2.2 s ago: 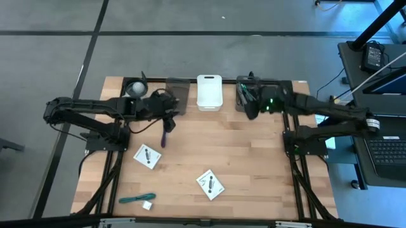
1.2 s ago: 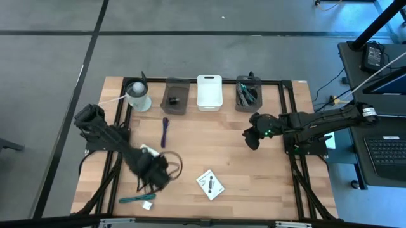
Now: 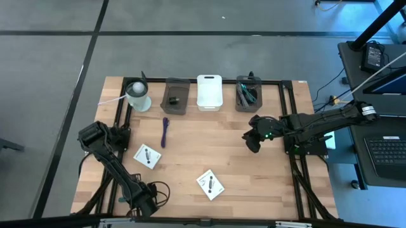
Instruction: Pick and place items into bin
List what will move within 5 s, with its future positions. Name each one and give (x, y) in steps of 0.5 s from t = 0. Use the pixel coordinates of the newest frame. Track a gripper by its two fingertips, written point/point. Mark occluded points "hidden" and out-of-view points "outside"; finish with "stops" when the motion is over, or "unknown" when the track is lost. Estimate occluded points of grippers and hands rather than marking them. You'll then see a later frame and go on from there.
teal bundled cable: (137, 198) (139, 191) (159, 160) (196, 125) (212, 111) (218, 109) (218, 107) (223, 105) (241, 95) (248, 93) (248, 96)
robot's left gripper: (135, 197)/(135, 201) (135, 196)/(135, 197) (162, 160)/(163, 161) (203, 122)/(203, 123) (215, 112)/(215, 112) (220, 111)/(220, 112) (220, 109)/(220, 110) (214, 101)/(215, 108) (190, 99)/(192, 105) (189, 103)/(191, 108) (187, 107)/(189, 112)
robot's right gripper: (242, 138)/(244, 136) (242, 138)/(244, 136) (240, 138)/(242, 135) (229, 124)/(230, 121) (225, 114)/(226, 107) (212, 107)/(215, 100) (213, 103)/(214, 102) (216, 100)/(216, 99) (237, 74)/(238, 74) (243, 83)/(243, 83) (242, 93)/(243, 92)

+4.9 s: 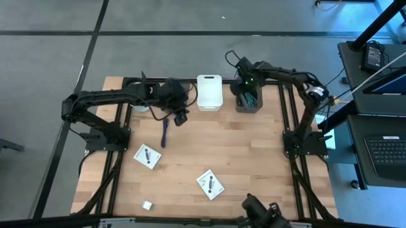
purple bundled cable: (164, 132) (164, 132) (164, 132) (164, 132) (164, 132) (166, 132) (167, 132) (167, 132) (168, 133) (177, 128) (196, 114)
robot's left gripper: (187, 107)/(189, 112) (186, 105)/(189, 110) (177, 99)/(181, 104) (164, 106)/(168, 110) (156, 123)/(161, 125) (161, 131)/(164, 131) (160, 131)/(163, 131) (166, 126)/(169, 127) (165, 129)/(171, 130) (174, 131)/(175, 131) (201, 106)/(201, 106)
robot's right gripper: (242, 92)/(243, 92) (242, 90)/(246, 89) (245, 80)/(251, 79) (242, 90)/(248, 88) (238, 105)/(243, 101) (238, 109)/(242, 104) (238, 109)/(241, 104) (238, 109)/(241, 104) (238, 109)/(241, 104) (237, 108)/(240, 103) (222, 105)/(224, 100)

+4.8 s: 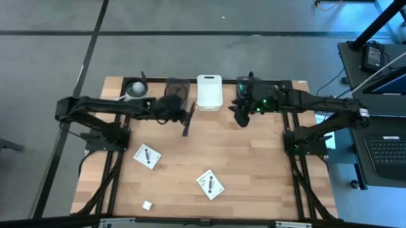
purple bundled cable: (189, 120) (206, 106) (208, 106) (209, 107) (210, 108) (216, 100) (238, 93) (250, 94) stops
robot's left gripper: (192, 115)/(192, 115) (207, 102)/(207, 102) (210, 103)/(211, 103) (211, 104)/(211, 104) (210, 103)/(210, 104) (207, 99)/(209, 103) (183, 85)/(187, 89) (167, 74)/(171, 78) (164, 72)/(168, 76) stops
robot's right gripper: (229, 108)/(232, 103) (217, 106)/(218, 99) (208, 107)/(209, 98) (206, 101)/(207, 95) (205, 100)/(205, 99) (210, 94)/(210, 92) (235, 66)/(236, 66) (249, 78)/(250, 78) (247, 86)/(250, 86) stops

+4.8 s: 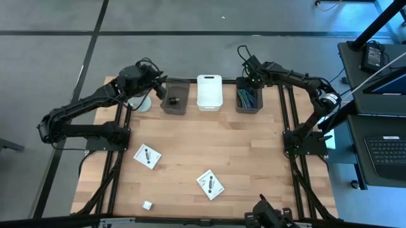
robot's left gripper: (163, 72)/(167, 76) (163, 81)/(166, 85) (170, 91)/(174, 95) (171, 101)/(181, 106) (164, 113)/(176, 119) (158, 120)/(167, 131) (158, 132)/(156, 146) (153, 145)/(147, 158) (150, 148)/(145, 160) (150, 148)/(144, 160) (152, 148)/(150, 158)
robot's right gripper: (246, 87)/(252, 86) (245, 77)/(252, 76) (246, 86)/(252, 83) (245, 93)/(251, 88) (245, 94)/(251, 88) (245, 94)/(251, 88) (244, 94)/(250, 89) (242, 94)/(249, 90) (240, 96)/(247, 92) (239, 101)/(245, 96) (239, 101)/(244, 96)

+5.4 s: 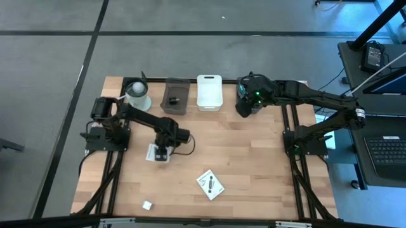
flat white product box: (159, 153) (171, 149) (183, 146) (193, 143) (193, 143) (193, 143) (193, 143) (192, 142) stops
robot's left gripper: (161, 145)/(161, 153) (185, 138)/(188, 142) (196, 133)/(198, 136) (191, 133)/(192, 136) (183, 134)/(184, 138) (182, 134)/(182, 138) (182, 135)/(183, 139) (186, 138)/(187, 142) (186, 137)/(187, 141) (185, 134)/(186, 138) (184, 133)/(185, 136)
robot's right gripper: (239, 101)/(244, 96) (246, 113)/(252, 107) (237, 137)/(242, 134) (217, 147)/(217, 147) (204, 153)/(205, 153) (208, 154)/(212, 149) (205, 149)/(210, 141) (203, 146)/(206, 142) (205, 144)/(205, 143) (204, 149)/(205, 148) (203, 153)/(203, 153)

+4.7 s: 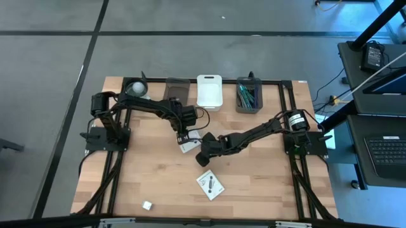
robot's right gripper: (203, 151)/(203, 151) (203, 153)/(203, 153) (202, 153)/(203, 152) (202, 153)/(202, 152) (199, 154)/(200, 154) (196, 150)/(201, 147) (199, 153)/(204, 150) (202, 153)/(207, 149) (204, 154)/(207, 149) (208, 151)/(215, 150) (212, 149)/(217, 149)

